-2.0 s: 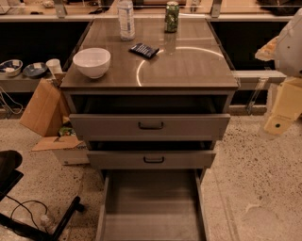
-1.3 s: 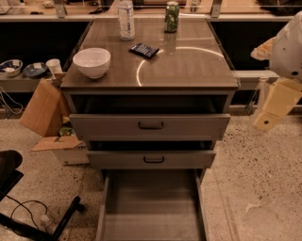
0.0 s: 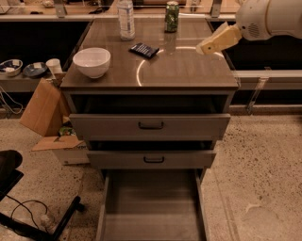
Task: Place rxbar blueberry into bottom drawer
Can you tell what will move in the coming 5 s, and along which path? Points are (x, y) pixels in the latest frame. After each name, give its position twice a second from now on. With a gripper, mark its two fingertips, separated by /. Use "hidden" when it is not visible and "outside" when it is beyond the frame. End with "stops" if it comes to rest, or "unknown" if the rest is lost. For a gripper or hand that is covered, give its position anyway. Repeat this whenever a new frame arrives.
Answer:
robot gripper with yellow fingers: (197, 50)/(224, 0) (193, 49)/(219, 0) (178, 47)/(205, 7) (162, 48)/(189, 19) (154, 55)/(178, 34) (151, 56)/(175, 37) (147, 57)/(171, 39) (143, 58)/(168, 39) (140, 56)/(165, 38) (137, 58)/(161, 39) (135, 60)/(158, 40)

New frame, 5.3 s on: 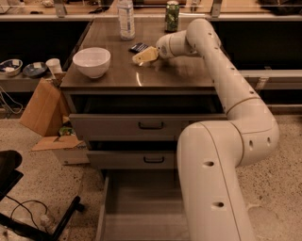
dark blue rxbar snack bar: (144, 51) (144, 51) (144, 51) (144, 50) (148, 47) (160, 39) (178, 35) (197, 37) (215, 47) (225, 67) (220, 118)
robot gripper with yellow fingers: (133, 61)/(156, 40) (134, 59)/(155, 41) (136, 57)/(152, 42) (138, 54)/(148, 45) (143, 50)/(148, 45) (155, 42)/(160, 36) (172, 38)/(177, 32) (191, 40)/(196, 34) (210, 50)/(213, 43) (221, 70)/(223, 62) (218, 120)/(220, 114)

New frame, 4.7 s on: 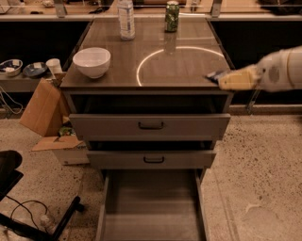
dark blue rxbar snack bar: (223, 80) (220, 127) (219, 154) (217, 157) (209, 163) (201, 178) (193, 190) (186, 201) (182, 207) (180, 209) (177, 212)
robot gripper with yellow fingers: (219, 83)/(221, 76) (217, 128)/(220, 124) (215, 155)/(218, 151) (214, 158)/(217, 154) (206, 166)/(209, 161) (198, 180)/(202, 176) (189, 192)/(193, 188) (183, 203)/(186, 199) (179, 208)/(183, 205) (177, 211)/(180, 208) (175, 214)/(178, 210)

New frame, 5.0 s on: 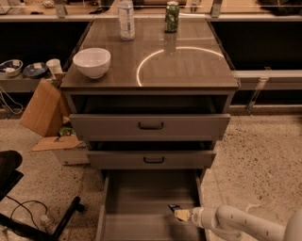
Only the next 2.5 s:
dark blue rxbar snack bar: (177, 212) (177, 215) (177, 219) (177, 226) stops
robot gripper with yellow fingers: (175, 214)/(178, 210) (175, 215)/(179, 211) (173, 214)/(181, 209) (168, 215)/(186, 210) (161, 218)/(186, 210) (160, 232)/(181, 217)

